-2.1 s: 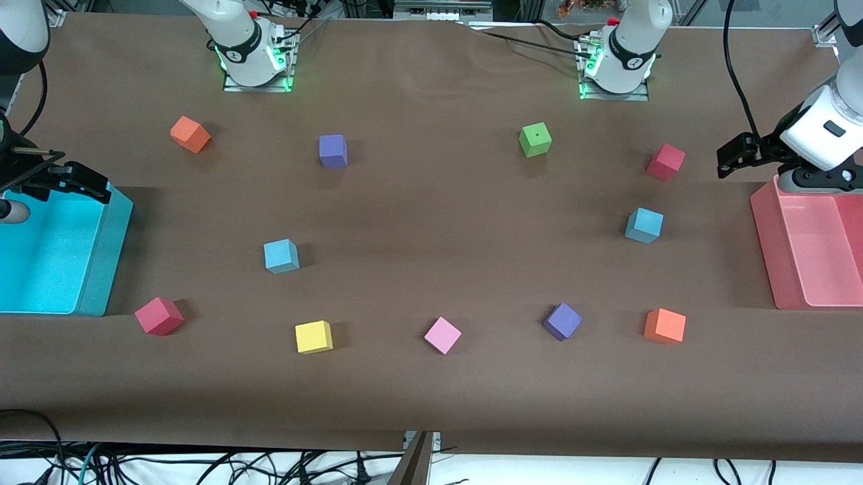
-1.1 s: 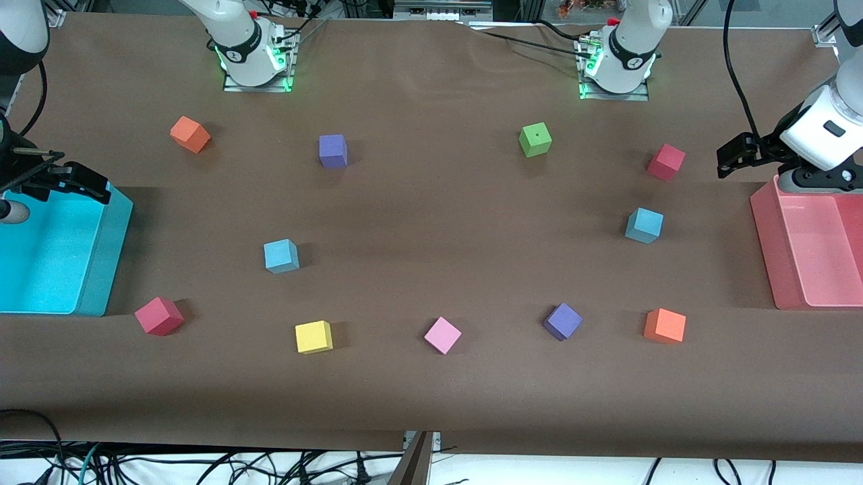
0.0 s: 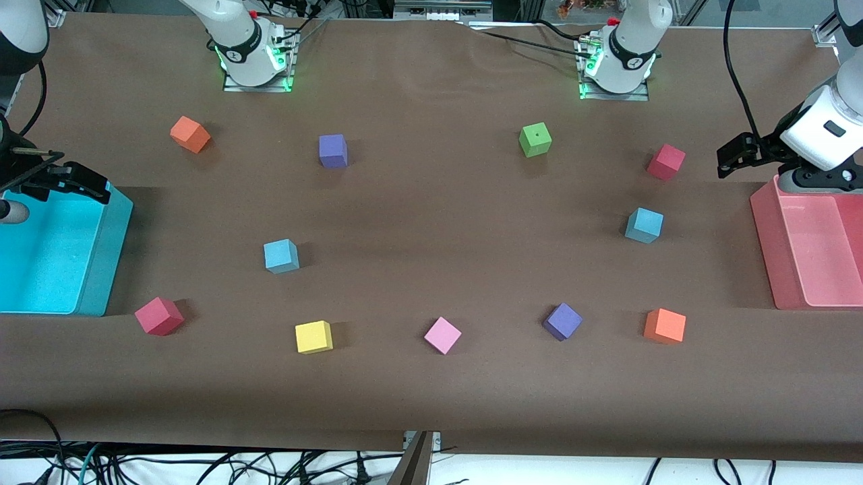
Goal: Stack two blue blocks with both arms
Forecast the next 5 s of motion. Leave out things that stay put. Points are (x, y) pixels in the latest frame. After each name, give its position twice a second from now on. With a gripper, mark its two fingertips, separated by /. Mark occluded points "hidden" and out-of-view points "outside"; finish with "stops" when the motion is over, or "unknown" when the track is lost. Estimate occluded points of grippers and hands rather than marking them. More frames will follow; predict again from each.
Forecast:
robot's right gripper: (50, 197)/(105, 199) (50, 197)/(105, 199) (50, 197)/(105, 200) (93, 214)/(144, 214) (177, 241)/(222, 235) (227, 265)/(267, 256) (252, 268)/(288, 258) (256, 267)/(292, 258) (257, 266)/(292, 256) stops

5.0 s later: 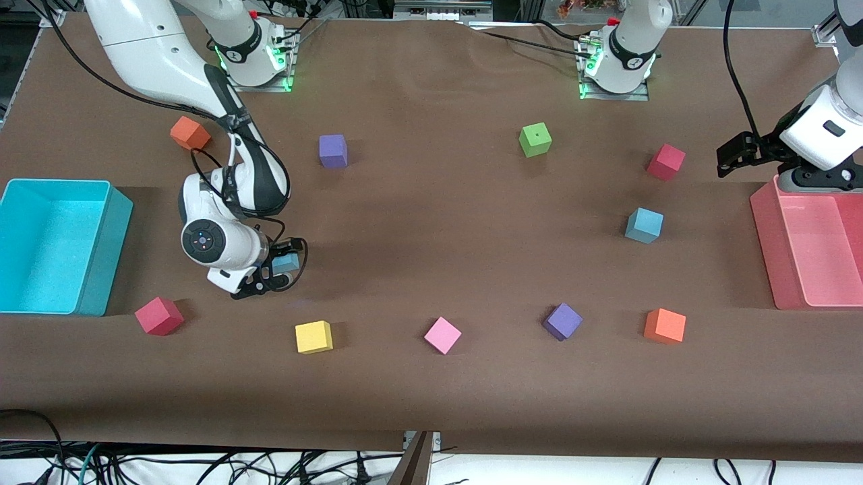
light blue block: (283, 259) (289, 260) (334, 261) (386, 248) (438, 231) (457, 225) stops
robot's left gripper: (721, 171)/(777, 172) (721, 171)/(777, 172) (721, 172)/(777, 172) (722, 171)/(778, 172) (722, 171)/(778, 171) (721, 169)/(777, 169) (722, 169)/(777, 169) (723, 169)/(778, 169) (702, 176)/(753, 181) (662, 212)/(703, 222) (640, 215)/(676, 226)
robot's right gripper: (258, 260)/(293, 251) (271, 259)/(292, 253) (315, 264)/(338, 259) (397, 241)/(418, 240) (434, 224)/(455, 225) (444, 221)/(468, 222) (429, 224)/(465, 222) (377, 258)/(412, 239) (353, 278)/(375, 245) (365, 288)/(379, 254) (387, 281)/(394, 246)

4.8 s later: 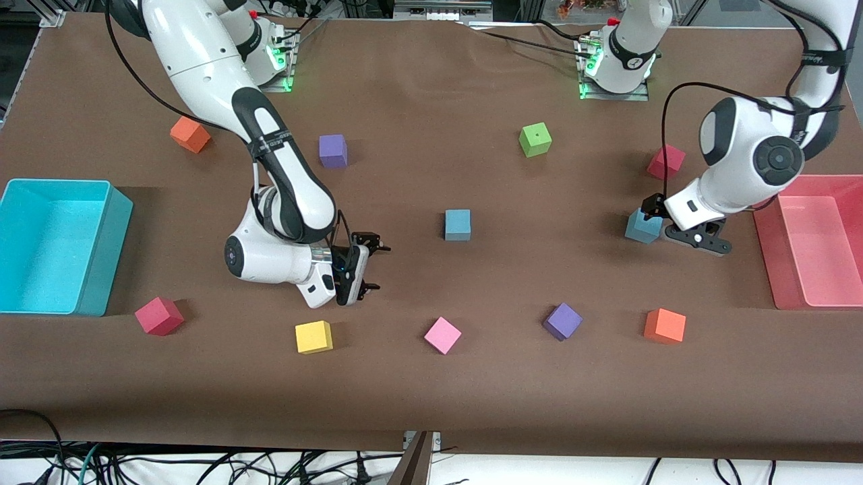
robot's left gripper: (647, 216)/(685, 228) (632, 219)/(666, 230) (629, 220)/(659, 230) (638, 221)/(660, 229) (615, 201)/(640, 208) (528, 191)/(554, 196) (481, 205)/(506, 207) (466, 196)/(490, 199) (451, 201)/(474, 203) (447, 206)/(470, 209) (447, 210)/(469, 213)
robot's right gripper: (378, 285)/(388, 250) (402, 279)/(407, 243) (422, 266)/(426, 232) (426, 259)/(427, 225) (431, 258)/(432, 223) (444, 251)/(445, 216) (443, 252)/(444, 217) stops

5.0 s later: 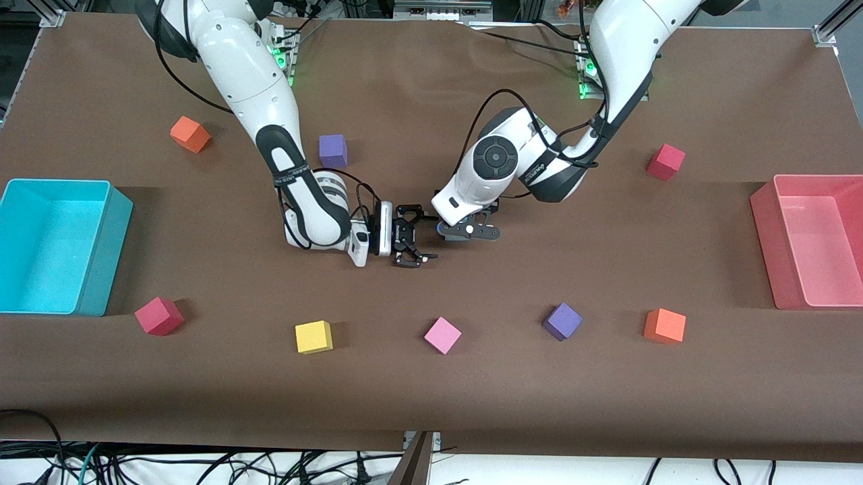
robot's left gripper: (447, 209)/(470, 211) (446, 213)/(469, 216) (441, 213)/(477, 216) (460, 190)/(500, 192) (535, 161)/(584, 158) (624, 178)/(676, 183) (678, 165)/(732, 169) (701, 160)/(754, 161) (692, 156)/(746, 157) stops
robot's right gripper: (437, 254)/(438, 220) (438, 254)/(438, 220) (438, 254)/(438, 220) (436, 259)/(437, 224) (410, 272)/(412, 235) (337, 283)/(343, 246) (261, 294)/(283, 260) (181, 309)/(213, 275) (78, 293)/(123, 266) (63, 235)/(117, 227) (55, 198)/(108, 191)

